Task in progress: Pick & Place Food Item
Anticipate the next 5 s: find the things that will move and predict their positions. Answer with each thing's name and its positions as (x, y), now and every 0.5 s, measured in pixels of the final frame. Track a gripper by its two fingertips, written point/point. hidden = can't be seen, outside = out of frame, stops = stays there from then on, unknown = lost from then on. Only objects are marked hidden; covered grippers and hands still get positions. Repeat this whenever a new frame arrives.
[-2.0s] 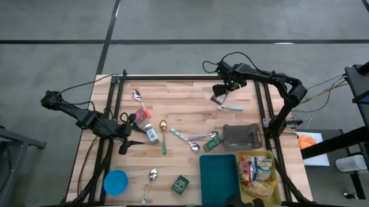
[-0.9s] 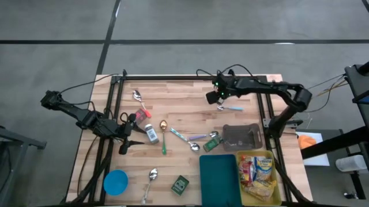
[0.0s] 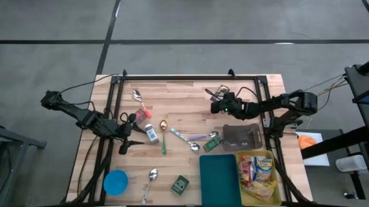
brown snack box: (220, 94) (220, 93) (220, 93) (217, 96) (207, 108) (203, 117) (202, 121) stops
robot's right gripper: (216, 101)/(222, 100) (215, 102)/(221, 101) (214, 100)/(220, 99) (211, 105)/(217, 104) (205, 120)/(209, 117) (201, 131)/(205, 128) (198, 127)/(202, 124) (205, 124)/(210, 122) (203, 121)/(209, 121) (204, 121)/(208, 120) (207, 119)/(207, 119)

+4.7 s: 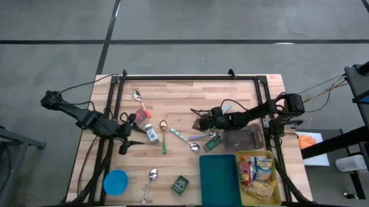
brown snack box: (201, 121) (202, 120) (202, 118) (202, 120) (208, 137) (213, 153) (218, 167) (220, 173) stops
robot's right gripper: (206, 120)/(207, 120) (207, 119)/(207, 119) (206, 117)/(206, 117) (207, 118)/(207, 118) (207, 126)/(208, 126) (219, 154)/(219, 154) (221, 164)/(221, 164) (222, 168)/(222, 168) (221, 168)/(221, 168) (219, 170)/(222, 165) (217, 172)/(221, 166)

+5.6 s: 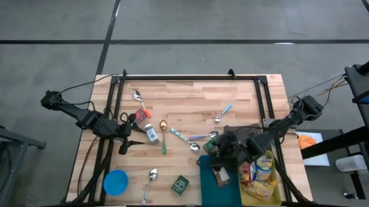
robot's right gripper: (207, 151)/(211, 144) (198, 146)/(200, 137) (193, 157)/(189, 148) (188, 158)/(183, 150) (185, 166)/(179, 158) (180, 174)/(175, 167) (181, 185)/(174, 176) (184, 187)/(175, 177) (185, 187)/(177, 177) (186, 187)/(178, 177) (178, 183)/(171, 172)

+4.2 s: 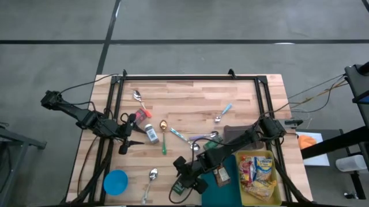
dark green box: (180, 185) (180, 185) (179, 185) (179, 185) (179, 185) (179, 183) (181, 169) (183, 161) (184, 160) stops
robot's right gripper: (186, 187)/(177, 177) (183, 187)/(175, 177) (179, 186)/(172, 174) (180, 182)/(175, 170) (180, 181)/(175, 169) (180, 177)/(176, 166) (183, 162)/(181, 151) (186, 154)/(185, 143) (188, 161)/(185, 150) (190, 166)/(185, 155) (189, 164)/(184, 154)

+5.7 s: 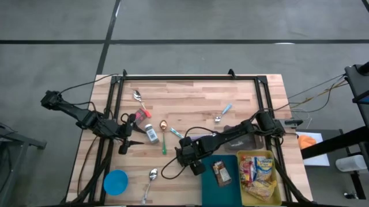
dark green box: (186, 158) (186, 158) (186, 158) (185, 158) (185, 157) (184, 157) hidden hidden hidden (212, 164) (211, 165)
robot's right gripper: (189, 164)/(184, 154) (187, 161)/(185, 157) (187, 161)/(185, 157) (187, 161)/(185, 157) (187, 161)/(185, 157) (185, 161)/(183, 157) (191, 163)/(189, 158) (202, 166)/(201, 160) (210, 167)/(211, 161) (214, 166)/(215, 161) (212, 169)/(213, 163)

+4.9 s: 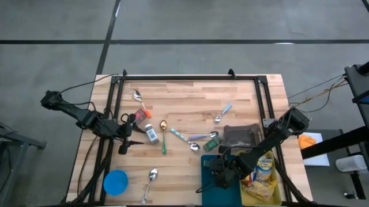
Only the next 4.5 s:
robot's right gripper: (213, 168)/(213, 163) (212, 169)/(212, 164) (211, 169)/(212, 162) (211, 173)/(213, 160) (208, 174)/(210, 160) (196, 161)/(201, 148) (191, 143)/(197, 130) (200, 116)/(203, 104) (208, 113)/(210, 101) (212, 132)/(211, 119)

